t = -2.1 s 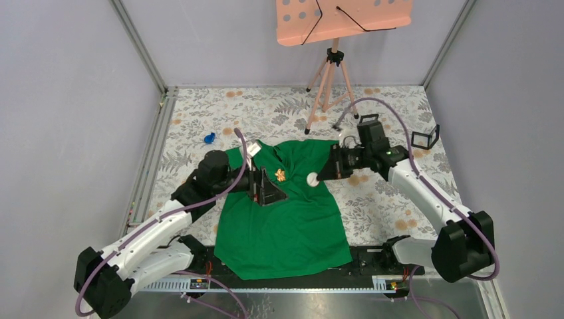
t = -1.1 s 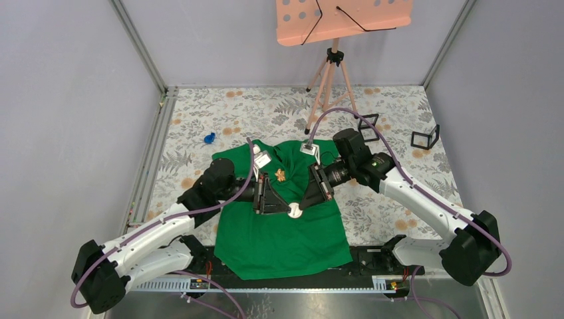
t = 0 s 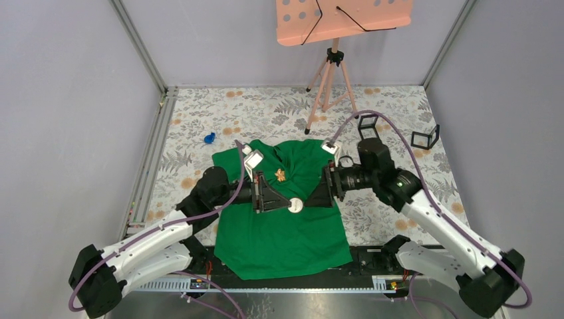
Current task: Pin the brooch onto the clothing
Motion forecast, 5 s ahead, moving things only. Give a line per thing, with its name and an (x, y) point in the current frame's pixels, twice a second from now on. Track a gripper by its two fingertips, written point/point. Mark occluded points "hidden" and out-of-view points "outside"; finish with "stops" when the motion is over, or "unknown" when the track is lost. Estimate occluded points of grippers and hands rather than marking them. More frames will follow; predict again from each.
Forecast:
round brooch: (295, 205) (296, 191) (302, 191) stops
robot's left gripper: (291, 202)/(291, 202) (290, 188)/(290, 188) (297, 190)/(297, 190) stops
robot's right gripper: (305, 203)/(310, 196) (314, 195)/(319, 191) (311, 190)/(314, 187) (313, 189)/(314, 186) (311, 195)/(311, 191) (305, 196)/(304, 194) (303, 193)/(303, 193) (302, 195)/(303, 194) (309, 197)/(311, 192) (309, 192)/(312, 188) (307, 190)/(307, 189)

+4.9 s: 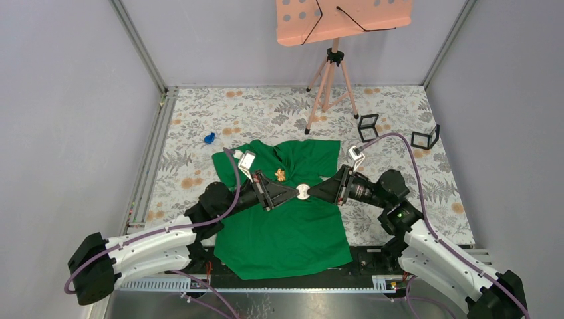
round brooch: (303, 191) (304, 195) (304, 203) (302, 205) (298, 199) (273, 177) (268, 176) (270, 179) (272, 181) (272, 184) (278, 189)
robot's left gripper: (298, 190)/(298, 190) (296, 191)/(300, 196) (295, 199)/(298, 209) (301, 205)/(302, 208) (295, 199)/(295, 199) (266, 171)/(267, 171) (268, 177)/(269, 177) (270, 181)/(271, 181) (272, 181)/(272, 181) (271, 184)/(271, 184) (276, 191)/(277, 191)
robot's right gripper: (307, 190)/(308, 190) (308, 192)/(308, 192) (307, 201)/(307, 201) (307, 204)/(307, 204) (311, 202)/(314, 195) (311, 185)/(323, 184) (294, 181)/(304, 179) (291, 181)/(298, 178) (289, 183)/(295, 181) (291, 183)/(291, 183) (294, 185)/(294, 185)

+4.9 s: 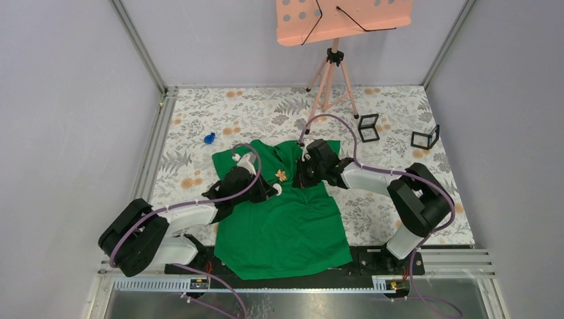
round brooch: (277, 189) (282, 189) (282, 187) (282, 186) (283, 184) (283, 183) (287, 186) (289, 193) stops
green T-shirt: (281, 211) (281, 211) (281, 212) (281, 212) (281, 212) (281, 212) (281, 215) (281, 220) stops
robot's left gripper: (276, 191)/(276, 190) (282, 190)/(283, 190) (283, 189)/(283, 189) (286, 185)/(287, 184) (286, 185)/(286, 185) (285, 185)/(285, 185) (288, 189)/(288, 189) (289, 196)/(290, 196) stops
robot's right gripper: (293, 185)/(293, 185) (292, 185)/(292, 185) (291, 188)/(291, 188) (291, 193)/(291, 193) (290, 195)/(290, 195) (291, 195)/(296, 195) (305, 195)/(316, 190) (302, 199)/(308, 192) (298, 202)/(302, 198) (294, 197)/(296, 195) (292, 197)/(294, 195)

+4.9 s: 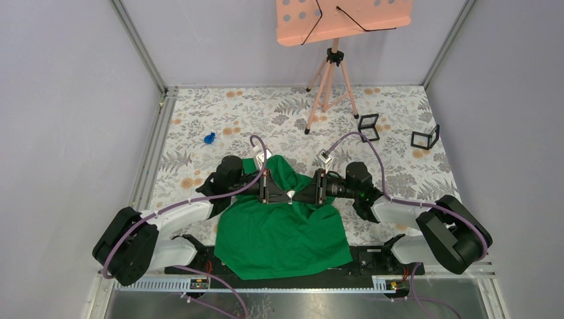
robot's left gripper: (291, 199)/(291, 199) (290, 199)/(290, 199) (290, 200)/(290, 200) (290, 202)/(290, 202) (289, 202)/(290, 202) (289, 201)/(289, 201) (289, 198)/(290, 198) (277, 194)/(289, 197) (243, 172)/(264, 168) (228, 167)/(246, 161) (234, 163)/(241, 161)
robot's right gripper: (293, 197)/(294, 196) (291, 197)/(293, 196) (291, 199)/(293, 197) (291, 200)/(292, 199) (290, 200)/(292, 200) (290, 198)/(292, 198) (293, 196)/(296, 195) (303, 190)/(315, 186) (331, 180)/(347, 182) (333, 191)/(347, 193) (334, 185)/(339, 186)

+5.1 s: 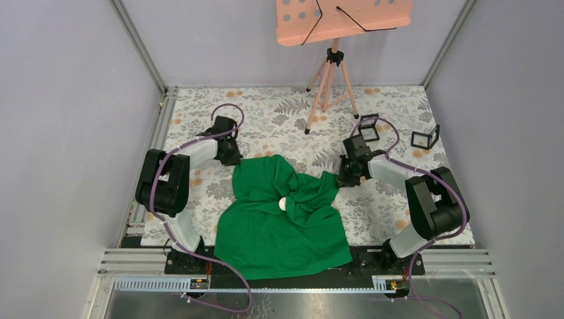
round brooch: (283, 204) (289, 195) (294, 181) (297, 171) (298, 168) (298, 168) (298, 168) (298, 168) (303, 165) stops
green T-shirt: (281, 223) (282, 213) (282, 204) (282, 199) (283, 197) (283, 197) (283, 197) (283, 197) (286, 191) stops
orange leaf brooch: hidden hidden (272, 171) (275, 164) (277, 162) (277, 162) (277, 162) (278, 161) (286, 150) stops
robot's left gripper: (237, 163)/(238, 162) (226, 155)/(227, 155) (205, 135)/(206, 135) (199, 136)/(199, 136) (200, 137)/(217, 128) (251, 119)/(269, 113) (259, 130)/(275, 122) (268, 128)/(268, 128) (263, 119)/(263, 119) (254, 114)/(269, 108) (235, 110)/(256, 101)
robot's right gripper: (337, 185)/(339, 185) (350, 165)/(350, 165) (361, 144)/(361, 144) (368, 140)/(368, 140) (362, 135)/(374, 141) (323, 131)/(335, 135) (321, 134)/(329, 138) (325, 136)/(325, 136) (339, 119)/(339, 119) (335, 118)/(346, 124) (345, 123)/(360, 129)

